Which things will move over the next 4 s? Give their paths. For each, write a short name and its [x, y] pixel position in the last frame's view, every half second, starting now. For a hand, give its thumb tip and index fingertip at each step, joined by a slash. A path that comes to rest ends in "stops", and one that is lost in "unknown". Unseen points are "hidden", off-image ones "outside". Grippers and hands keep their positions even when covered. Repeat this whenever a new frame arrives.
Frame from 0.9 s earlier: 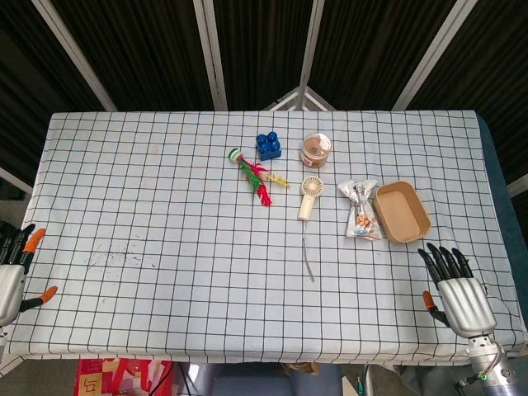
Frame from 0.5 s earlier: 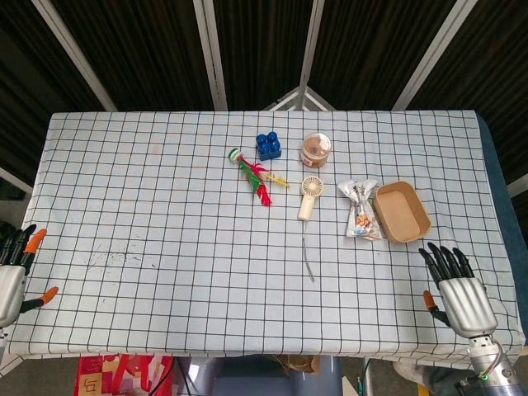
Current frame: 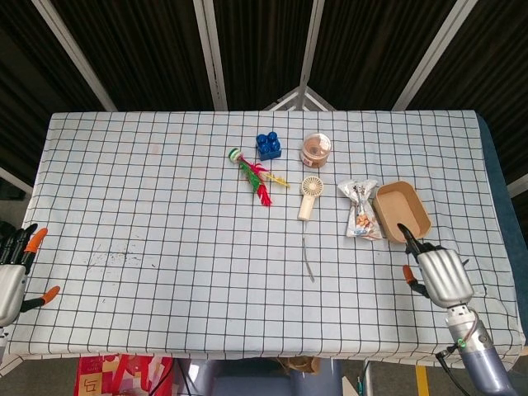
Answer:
right robot hand: [406, 267]/[400, 225] [341, 238]/[329, 207] [316, 229]/[306, 202] [317, 226]/[308, 199] [320, 224]/[312, 197] [319, 227]/[310, 199] [319, 228]/[310, 199] [323, 224]/[314, 195] [337, 210]/[328, 177]

